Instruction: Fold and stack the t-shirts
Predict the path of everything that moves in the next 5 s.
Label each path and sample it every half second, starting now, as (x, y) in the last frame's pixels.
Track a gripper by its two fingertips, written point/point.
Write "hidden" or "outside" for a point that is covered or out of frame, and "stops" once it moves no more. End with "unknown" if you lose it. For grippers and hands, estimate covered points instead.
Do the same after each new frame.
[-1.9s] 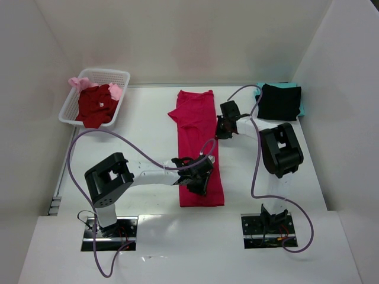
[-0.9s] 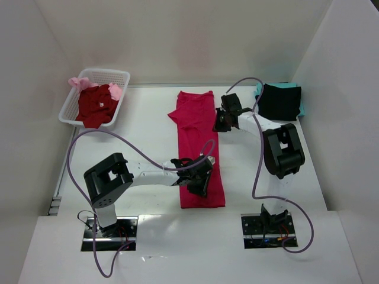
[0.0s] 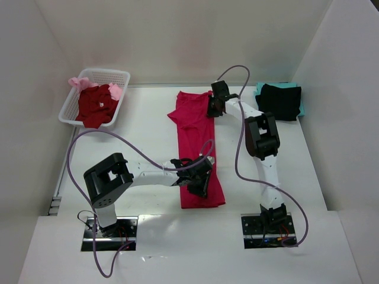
robot's left gripper: (202, 197)/(206, 198) (202, 197)/(206, 198) (188, 190)/(207, 196) (168, 171)/(187, 169) (167, 188)/(185, 187) (167, 195)/(185, 194) (169, 197)/(184, 197) (171, 202)/(185, 201) (176, 205)/(183, 205) (179, 207)/(179, 207) (183, 188)/(183, 188)
robot's right gripper: (208, 116)/(209, 116) (226, 115)/(228, 115) (224, 115)/(234, 117) (214, 151)/(230, 156) (212, 176)/(227, 182) (211, 192)/(226, 198) (211, 196)/(223, 200) (210, 199)/(217, 202) (213, 203)/(215, 204) (214, 202)/(214, 202) (204, 180)/(204, 180)

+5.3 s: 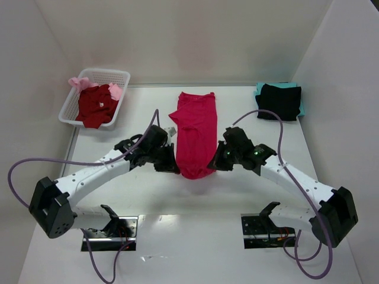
robot's left gripper: (179, 171)/(179, 171) (180, 150)/(180, 150) (182, 137)/(182, 137) (174, 133)/(186, 131) (174, 129)/(185, 127) (180, 144)/(183, 143) (187, 145)/(188, 144) (190, 158)/(191, 158) (187, 154)/(196, 152) (176, 137)/(185, 135) (174, 129)/(184, 128)
robot's right gripper: (208, 166)/(208, 166) (215, 143)/(215, 143) (212, 134)/(212, 134) (214, 122)/(219, 125) (212, 117)/(214, 117) (196, 129)/(196, 129) (192, 133)/(192, 133) (194, 129)/(194, 129) (204, 110)/(209, 112) (216, 137)/(218, 137) (217, 136)/(218, 137)

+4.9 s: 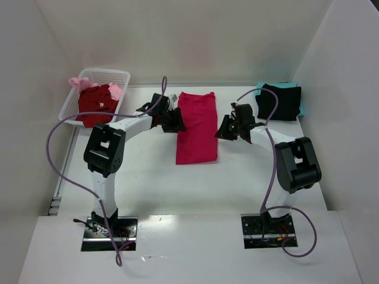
crimson t-shirt: (196, 128) (196, 128) (196, 128) (196, 128) (196, 128) (196, 128) (197, 128) (195, 134) (195, 138) (194, 136) (193, 133)
robot's left gripper: (178, 131)/(186, 130) (161, 128)/(176, 126) (173, 157)/(187, 156) (173, 160)/(186, 159) (175, 162)/(184, 161) (175, 162)/(185, 160) (180, 163)/(181, 162) (177, 164)/(177, 164) (175, 163)/(175, 163) (179, 132)/(179, 132) (177, 112)/(177, 112)
robot's right gripper: (215, 136)/(217, 136) (217, 129)/(225, 132) (212, 148)/(226, 155) (213, 158)/(225, 163) (214, 160)/(221, 163) (214, 158)/(217, 160) (214, 159)/(214, 159) (213, 161)/(213, 161) (216, 165)/(216, 165) (223, 130)/(223, 130) (216, 119)/(216, 119)

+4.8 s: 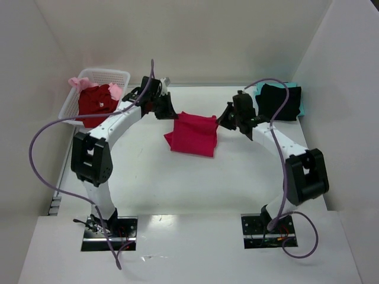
robot's left gripper: (177, 118)/(177, 118) (179, 112)/(179, 112) (170, 111)/(181, 108) (167, 115)/(181, 113) (183, 110)/(193, 110) (187, 110)/(197, 109) (185, 113)/(196, 112) (175, 98)/(187, 98) (179, 134)/(182, 134) (183, 139)/(185, 139) (174, 134)/(184, 133)
robot's right gripper: (217, 122)/(217, 122) (215, 114)/(215, 114) (211, 109)/(223, 116) (219, 119)/(222, 120) (212, 136)/(215, 137) (213, 140)/(213, 140) (210, 145)/(210, 145) (220, 117)/(223, 119) (206, 118)/(206, 118) (202, 117)/(202, 117) (215, 110)/(215, 110)

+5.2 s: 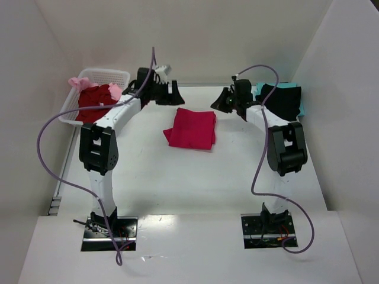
crimson t-shirt: (192, 129) (191, 129) (190, 129) (189, 128) (189, 128) (189, 128) (189, 128) (195, 120) (209, 111) (229, 108) (249, 105)
robot's left gripper: (173, 103)/(185, 103) (182, 114)/(186, 114) (176, 114)/(183, 112) (168, 107)/(181, 105) (159, 117)/(173, 117) (157, 125)/(171, 124) (157, 124)/(171, 124) (156, 125)/(171, 124) (156, 123)/(170, 123) (156, 125)/(170, 125) (156, 129)/(170, 129)
robot's right gripper: (211, 106)/(211, 106) (202, 136)/(202, 136) (207, 146)/(207, 146) (206, 124)/(218, 129) (210, 126)/(223, 133) (204, 123)/(215, 129) (199, 126)/(206, 130) (205, 127)/(205, 127) (226, 104)/(226, 104) (249, 100)/(249, 100) (261, 99)/(261, 99)

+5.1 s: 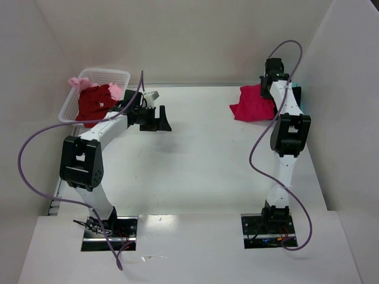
crimson t-shirt: (253, 104) (266, 102) (274, 101) (278, 102) (277, 106) stops
robot's left gripper: (157, 130)/(171, 130) (159, 130)/(173, 130) (161, 130)/(175, 130) (162, 131)/(175, 130) (162, 131)/(176, 130) (168, 108)/(180, 110) (161, 89)/(174, 96) (161, 97)/(174, 102) (161, 102)/(174, 105) (161, 107)/(175, 109) (158, 111)/(171, 114)
robot's right gripper: (267, 98)/(267, 98) (278, 97)/(278, 97) (287, 95)/(287, 95) (292, 94)/(293, 94) (283, 98)/(300, 105) (269, 107)/(286, 117) (246, 106)/(262, 115) (255, 96)/(266, 108) (258, 89)/(266, 104) (264, 95)/(273, 108) (270, 88)/(282, 101)

